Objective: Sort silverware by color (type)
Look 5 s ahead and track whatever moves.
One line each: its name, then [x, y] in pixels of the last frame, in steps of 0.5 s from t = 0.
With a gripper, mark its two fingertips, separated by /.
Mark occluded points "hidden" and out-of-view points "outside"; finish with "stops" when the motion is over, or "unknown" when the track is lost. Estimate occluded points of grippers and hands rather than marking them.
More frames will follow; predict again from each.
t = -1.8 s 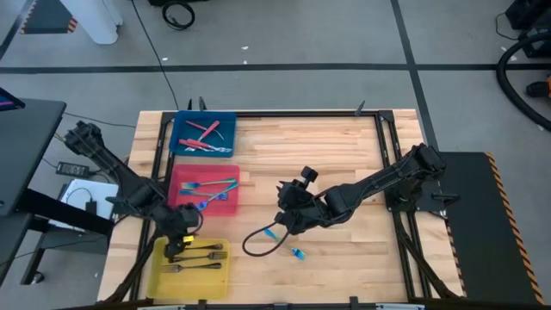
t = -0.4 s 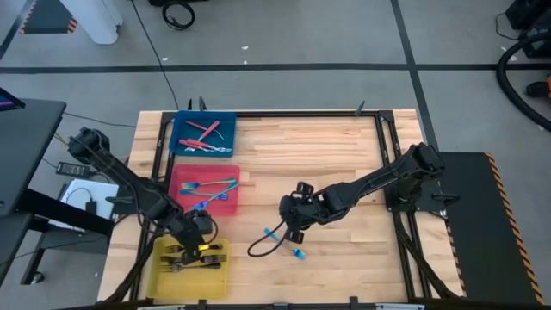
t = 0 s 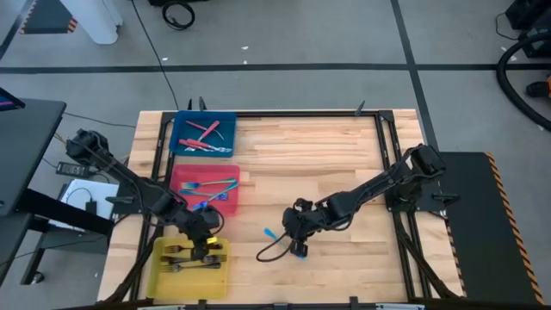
iridescent blue fork: [285, 244] [285, 244] [285, 244] [284, 245] [283, 242] [284, 221] [283, 189] [275, 161] [266, 144] [261, 141] [259, 142]
robot's left gripper: [214, 243]/[214, 248] [232, 241]/[231, 246] [238, 233]/[237, 238] [239, 231]/[238, 236] [238, 231]/[238, 236] [241, 225]/[241, 230] [248, 195]/[250, 200] [256, 161]/[258, 165] [258, 142]/[260, 147] stops
robot's right gripper: [286, 235]/[286, 230] [281, 240]/[282, 235] [280, 253]/[281, 249] [287, 250]/[289, 246] [288, 240]/[289, 239] [286, 227]/[287, 226] [287, 191]/[287, 191] [282, 162]/[282, 162] [272, 144]/[273, 144] [269, 140]/[269, 140] [270, 145]/[270, 144]

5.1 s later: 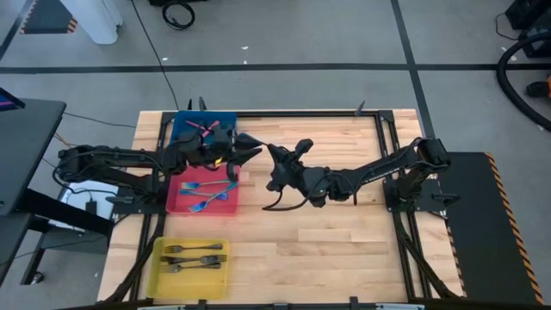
iridescent blue fork: [259, 142] [259, 149] [258, 149] [247, 156] [232, 165] [223, 172] [214, 179] [215, 182] [218, 182] [222, 179] [224, 179]
robot's left gripper: [261, 143]/[262, 148] [261, 142]/[261, 148] [260, 143]/[260, 144] [258, 147]/[258, 147] [232, 171]/[232, 172] [217, 175]/[217, 175] [218, 174]/[218, 174] [219, 173]/[220, 176] [217, 173]/[219, 177] [221, 166]/[222, 170] [219, 158]/[221, 162]
robot's right gripper: [270, 145]/[270, 145] [270, 152]/[270, 151] [269, 151]/[270, 151] [276, 149]/[277, 147] [290, 144]/[291, 142] [291, 141]/[293, 140] stops

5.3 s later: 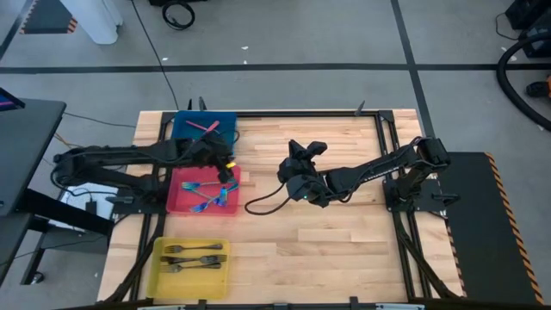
iridescent blue fork: [224, 179] [221, 182] [219, 185] [215, 187] stops
robot's left gripper: [232, 155]/[234, 158] [232, 149]/[234, 152] [217, 158]/[220, 161] [213, 157]/[216, 160] [192, 166]/[194, 169] [200, 163]/[201, 164] [205, 184]/[205, 186] [215, 186]/[216, 190] [211, 181]/[214, 186] [198, 184]/[202, 189] [213, 181]/[216, 187]

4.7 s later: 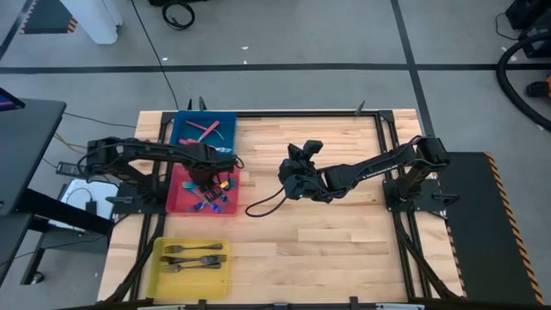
robot's left gripper: [201, 183]/[204, 188] [222, 180]/[224, 186] [217, 165]/[219, 172] [221, 181]/[222, 188] [221, 186]/[222, 193] [221, 187]/[222, 194] [220, 188]/[221, 194] [220, 187]/[221, 194] [219, 180]/[220, 187] [212, 165]/[214, 171] [209, 162]/[210, 168]
robot's right gripper: [289, 146]/[291, 144] [289, 149]/[290, 146] [314, 149]/[315, 146] [324, 163]/[325, 161] [324, 179]/[324, 176] [327, 186]/[328, 183] [328, 192]/[328, 190] [329, 193]/[329, 190] [335, 182]/[335, 180] [352, 164]/[352, 162] [360, 157]/[360, 154]

